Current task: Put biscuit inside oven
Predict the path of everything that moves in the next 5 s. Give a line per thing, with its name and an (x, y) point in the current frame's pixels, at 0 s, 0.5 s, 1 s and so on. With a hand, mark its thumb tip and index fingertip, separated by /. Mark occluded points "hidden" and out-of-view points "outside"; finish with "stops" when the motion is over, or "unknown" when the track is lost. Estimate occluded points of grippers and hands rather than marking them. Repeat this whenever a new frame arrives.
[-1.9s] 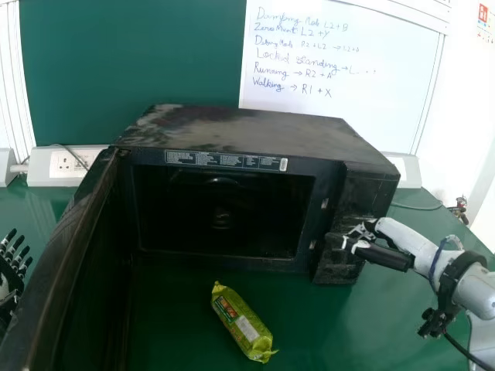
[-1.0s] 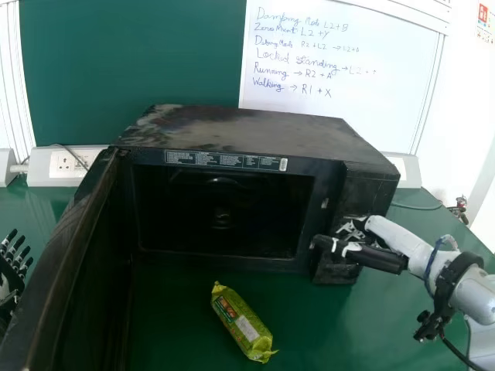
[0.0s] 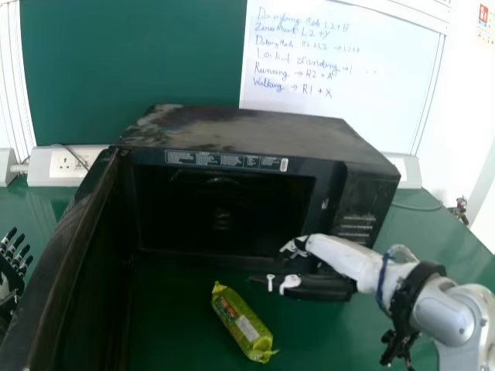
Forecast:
right robot hand: (250, 279)/(277, 263) (238, 296)/(269, 271) (223, 310)/(260, 282) (214, 317)/(247, 288) (207, 325)/(239, 298) (209, 329)/(242, 303) (218, 324)/(252, 296) (217, 326)/(254, 299) (215, 331)/(254, 306) (215, 338)/(254, 312) (215, 346)/(253, 318)

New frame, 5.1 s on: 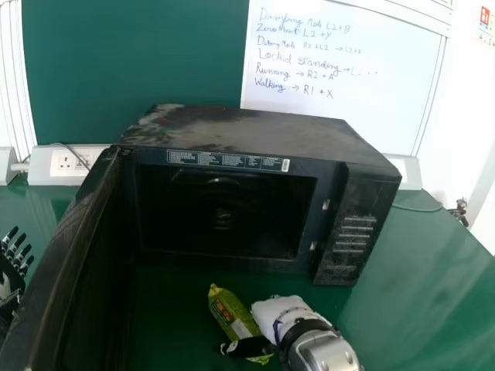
green biscuit packet: (239, 324) (239, 324) (240, 325) (241, 325) (244, 325) (245, 323) (246, 321) (253, 312) (258, 284) (254, 270) (246, 258)
left robot hand: (0, 226)/(16, 228) (0, 224)/(16, 226) (0, 220)/(16, 226) (0, 210)/(16, 226) (0, 206)/(17, 228) (0, 206)/(17, 228) (0, 205)/(17, 228) stops
right robot hand: (215, 347)/(253, 319) (214, 344)/(252, 318) (213, 343)/(251, 316) (215, 339)/(252, 314) (221, 326)/(252, 311) (224, 324)/(251, 311) (225, 321)/(253, 309) (230, 309)/(259, 298) (234, 279)/(265, 270) (230, 264)/(261, 256) (224, 254)/(253, 244)

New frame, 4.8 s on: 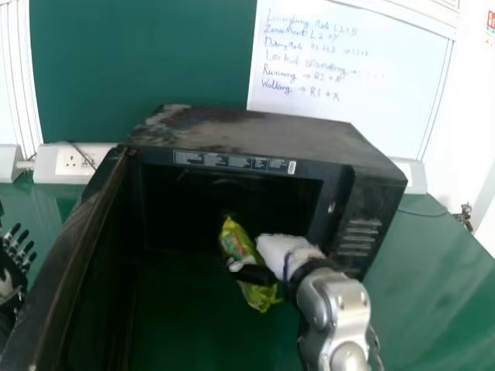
green biscuit packet: (248, 265) (243, 248) (236, 237) (235, 223) (235, 216) (235, 213) (236, 209) (237, 206) (236, 202) (235, 198) (234, 195)
right robot hand: (225, 260)/(255, 251) (221, 244)/(250, 234) (215, 230)/(243, 223) (215, 218)/(242, 209) (216, 211)/(242, 203) (217, 208)/(242, 200) (218, 204)/(243, 197) (219, 201)/(244, 194) (218, 197)/(243, 191) (218, 194)/(242, 187) (217, 190)/(241, 184)

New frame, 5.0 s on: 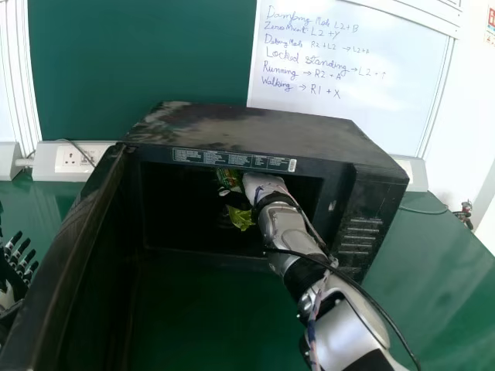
green biscuit packet: (234, 195) (236, 200) (236, 201) (236, 199) (236, 200) (223, 214) (215, 223) stops
right robot hand: (217, 190)/(241, 184) (219, 193)/(243, 188) (219, 194)/(243, 189) (219, 193)/(243, 187) (218, 193)/(244, 187) (208, 190)/(241, 182) (204, 189)/(239, 181) (206, 193)/(240, 185) (208, 196)/(241, 190) (217, 199)/(246, 196) (227, 202)/(252, 203)

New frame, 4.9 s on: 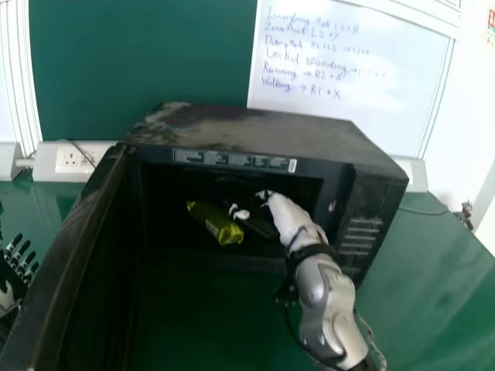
black microwave door: (81, 288) (81, 288) (81, 288) (81, 288) (81, 288) (81, 288) (81, 288) (81, 288) (111, 288) (140, 288) (166, 283)
left robot hand: (0, 206)/(22, 235) (0, 206)/(22, 235) (0, 206)/(23, 234) (0, 206)/(23, 232) (0, 208)/(22, 231) (9, 211)/(39, 228) (19, 211)/(56, 223) (29, 209)/(71, 216) (36, 207)/(87, 216) (44, 204)/(103, 216) (56, 203)/(118, 217)
right robot hand: (224, 201)/(251, 201) (238, 207)/(259, 212) (254, 215)/(269, 225) (282, 224)/(286, 244) (313, 222)/(310, 252) (354, 212)/(347, 242) (371, 213)/(362, 241) (380, 216)/(370, 243) stops

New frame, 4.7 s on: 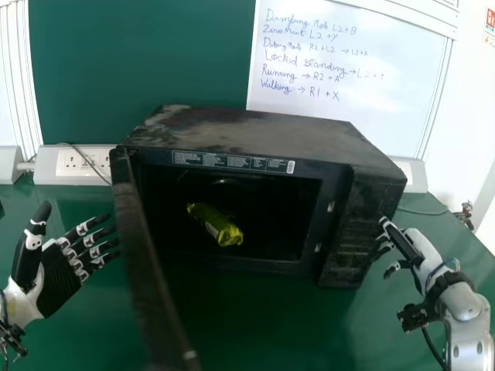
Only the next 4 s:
black microwave door: (152, 288) (176, 281) (201, 274) (220, 265) (229, 253) (237, 242) (236, 233) (235, 224) (235, 219)
left robot hand: (47, 203)/(109, 216) (62, 204)/(124, 219) (77, 204)/(138, 222) (95, 204)/(153, 224) (118, 203)/(170, 224) (138, 200)/(184, 224) (150, 192)/(193, 218) (161, 185)/(203, 212) (168, 180)/(208, 209)
right robot hand: (381, 218)/(371, 247) (379, 217)/(371, 246) (377, 216)/(370, 246) (376, 216)/(370, 246) (377, 216)/(370, 245) (380, 216)/(373, 244) (394, 218)/(392, 245) (408, 221)/(410, 246) (416, 222)/(422, 247)

